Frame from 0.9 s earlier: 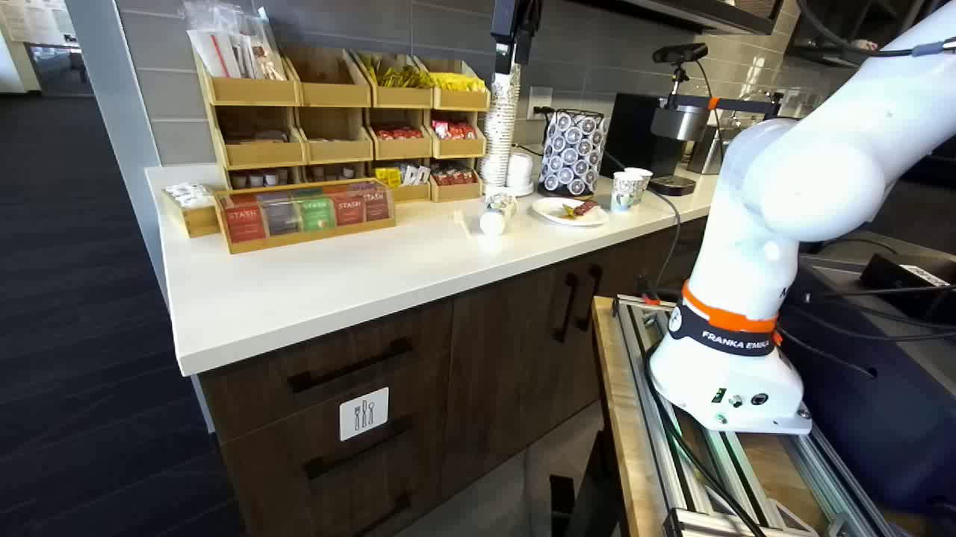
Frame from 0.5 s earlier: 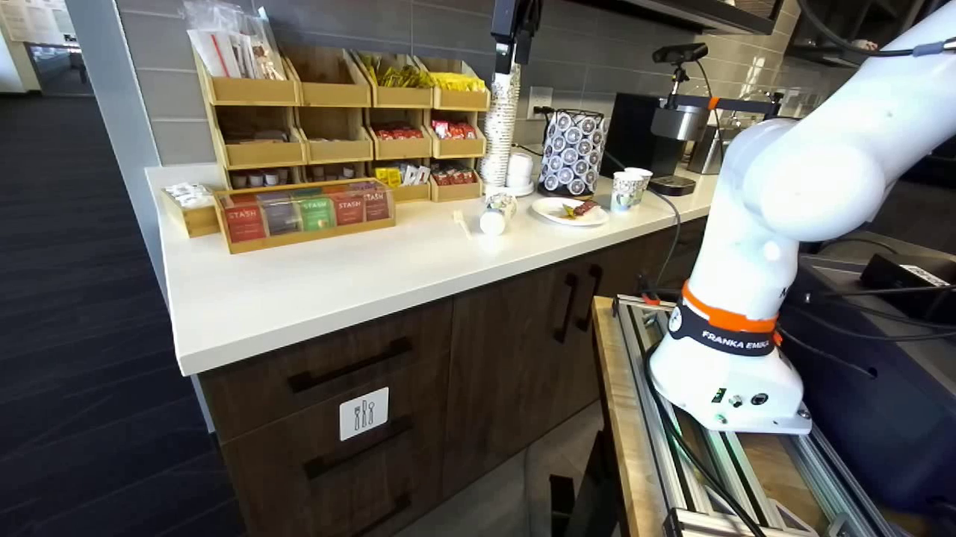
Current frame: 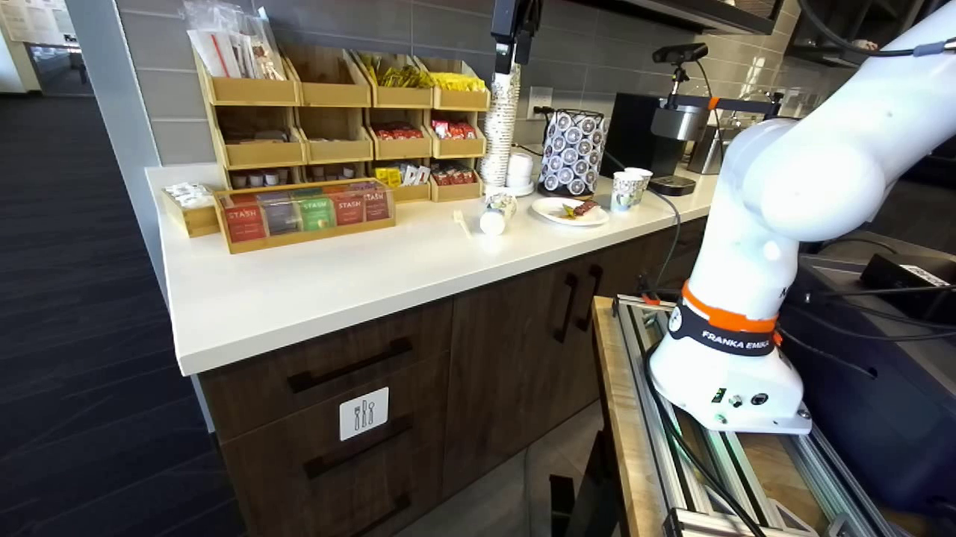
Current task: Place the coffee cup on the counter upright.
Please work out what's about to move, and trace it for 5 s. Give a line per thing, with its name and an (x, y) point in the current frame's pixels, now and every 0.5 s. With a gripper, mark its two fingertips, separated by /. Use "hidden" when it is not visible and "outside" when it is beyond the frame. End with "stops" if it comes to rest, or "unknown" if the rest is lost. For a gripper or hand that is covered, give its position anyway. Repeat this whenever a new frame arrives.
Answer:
gripper: (520, 63)/(503, 73) (522, 68)/(507, 70) (537, 111)/(532, 101) (534, 136)/(526, 119) (532, 145)/(519, 134) (530, 146)/(518, 134) (523, 172)/(514, 162) (518, 183)/(511, 173) (512, 190)/(506, 180) (509, 200)/(505, 191) (510, 201)/(508, 196)

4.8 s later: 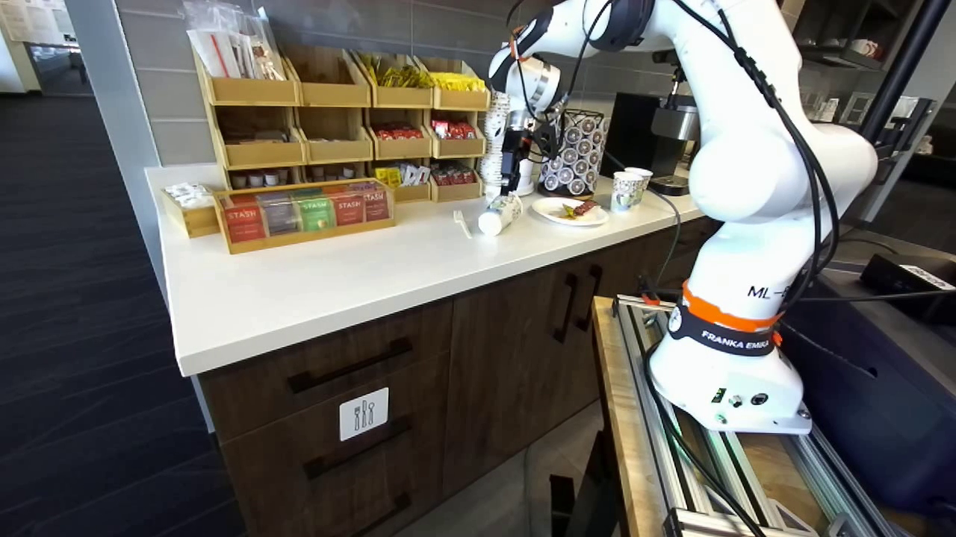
patterned paper coffee cup: (499, 215) (502, 212) (503, 201) (503, 189) (506, 191) (508, 194) (508, 200) stops
gripper: (509, 201)/(506, 195) (510, 194)/(510, 193) (510, 180)/(510, 180) (509, 173)/(508, 173) (514, 181)/(514, 181) (513, 182)/(512, 182) (511, 186)/(510, 186) (514, 182)/(507, 189) (519, 152)/(501, 154) (531, 115)/(513, 107) (549, 107)/(525, 106)

